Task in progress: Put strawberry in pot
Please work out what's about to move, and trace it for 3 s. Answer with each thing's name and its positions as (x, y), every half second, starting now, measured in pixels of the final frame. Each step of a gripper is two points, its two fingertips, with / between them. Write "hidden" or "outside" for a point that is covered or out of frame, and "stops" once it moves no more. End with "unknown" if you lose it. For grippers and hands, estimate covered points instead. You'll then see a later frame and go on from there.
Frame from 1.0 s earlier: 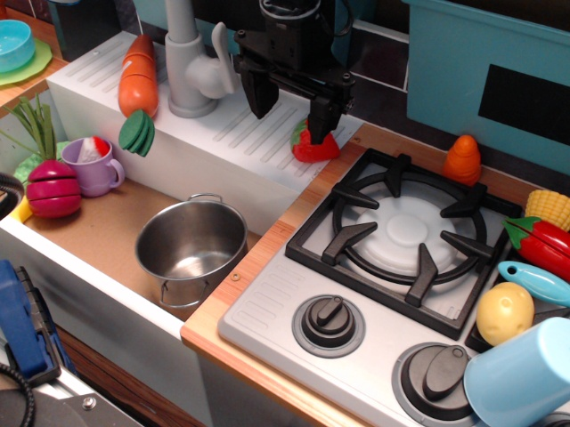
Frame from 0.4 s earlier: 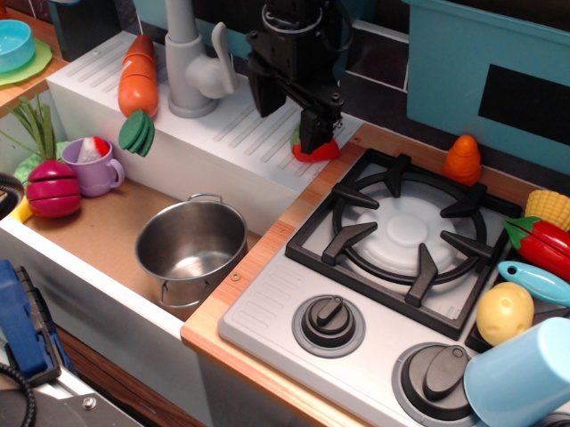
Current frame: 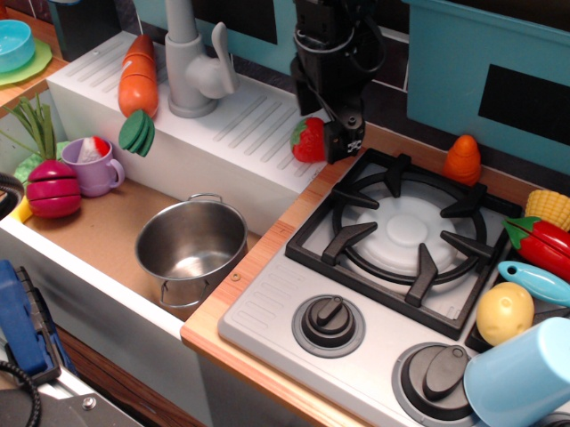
red toy strawberry: (313, 141) (313, 141) (313, 141) (307, 141) (283, 147) (238, 163) (191, 189)
black robot gripper: (305, 115)/(332, 163) (299, 114)/(320, 161) (305, 122)/(323, 165) (298, 132)/(317, 170) (272, 135)/(296, 175) (228, 151)/(253, 194) (181, 176)/(208, 221)

